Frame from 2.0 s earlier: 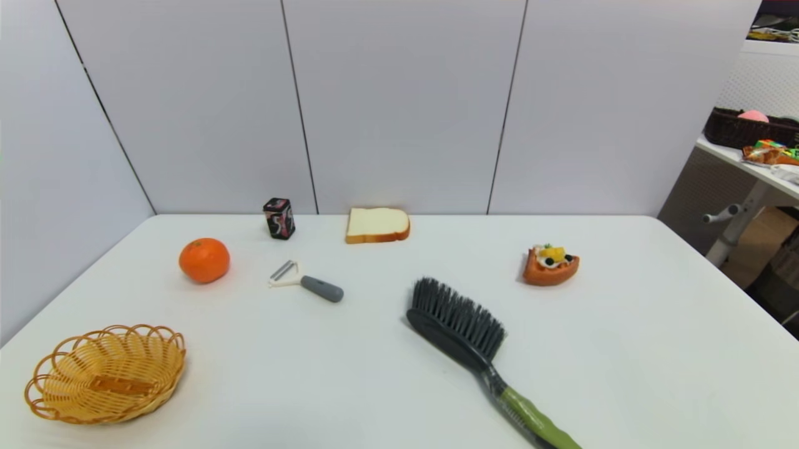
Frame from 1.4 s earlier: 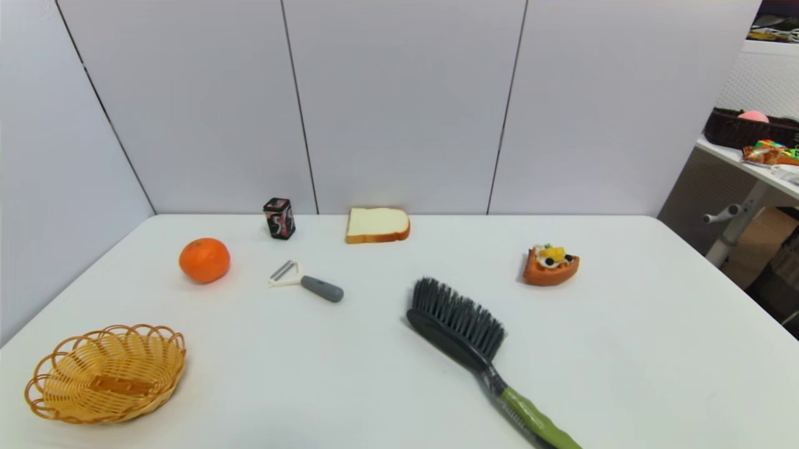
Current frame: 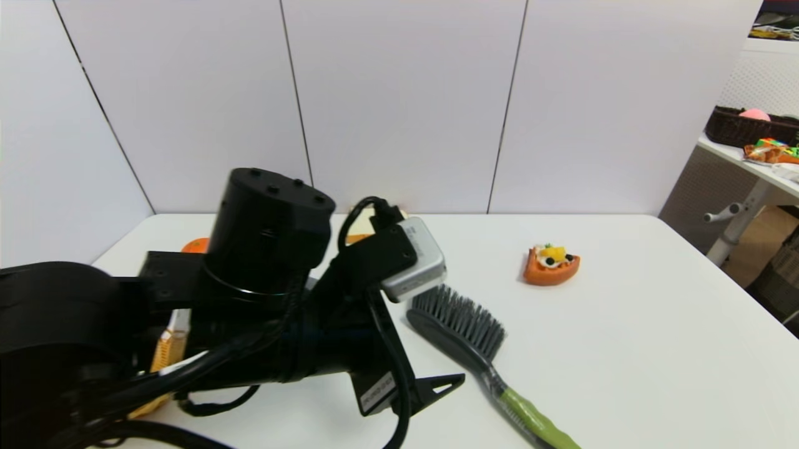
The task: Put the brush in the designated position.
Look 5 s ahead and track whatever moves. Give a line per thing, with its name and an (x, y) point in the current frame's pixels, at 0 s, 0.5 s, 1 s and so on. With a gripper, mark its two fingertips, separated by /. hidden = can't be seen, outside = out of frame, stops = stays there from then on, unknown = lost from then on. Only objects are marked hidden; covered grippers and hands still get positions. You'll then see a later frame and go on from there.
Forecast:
black brush with green handle: (487, 362) (487, 362) (487, 362) (487, 362) (487, 362) (486, 363) (479, 388) (484, 381) (487, 339) (391, 263) (304, 230)
robot's left gripper: (420, 289)/(464, 381) (478, 337)/(489, 440) (500, 334)/(507, 429) (507, 338)/(515, 426) (506, 346)/(514, 431) (511, 363)/(516, 436) (511, 392)/(513, 413) (516, 390)/(518, 407) (513, 337)/(516, 353) (405, 261)/(405, 275) (303, 143)/(306, 155)

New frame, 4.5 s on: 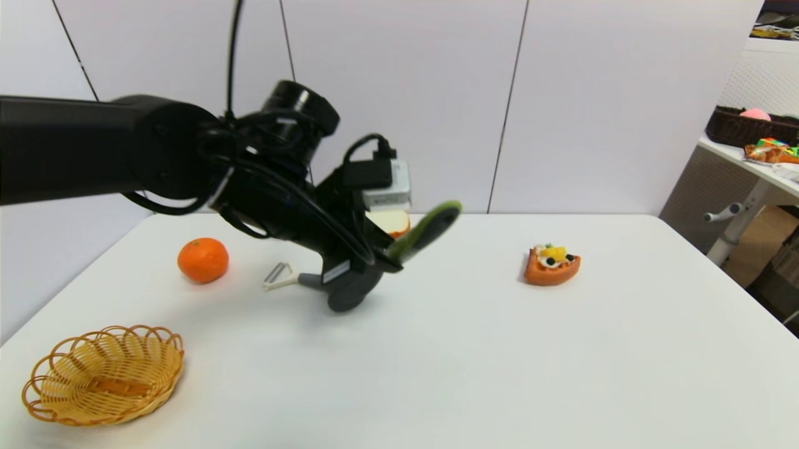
black brush with green handle: (385, 258) (298, 228) (212, 197) (169, 203) (156, 234) (142, 264) (150, 283) (169, 295) (177, 298) stops
white peeler with gray handle: (302, 279) (303, 273) stops
robot's left gripper: (399, 251)/(400, 264) (296, 141)/(299, 154) (212, 161)/(215, 172) (168, 197)/(168, 210) (143, 250)/(139, 263) (146, 263)/(141, 275) (160, 283)/(154, 294) (191, 303)/(185, 313) (212, 304)/(207, 315) (211, 284)/(196, 318) (182, 217)/(198, 260)

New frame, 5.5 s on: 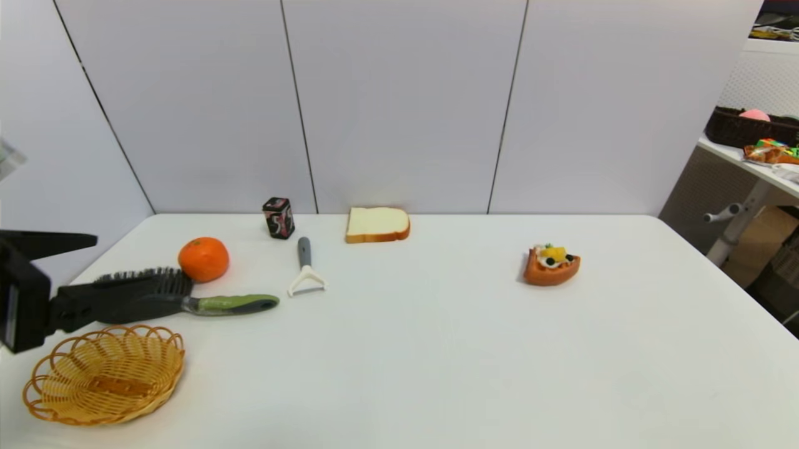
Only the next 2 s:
robot's left gripper: (96, 244)/(156, 284) outside/(62, 427) outside stops

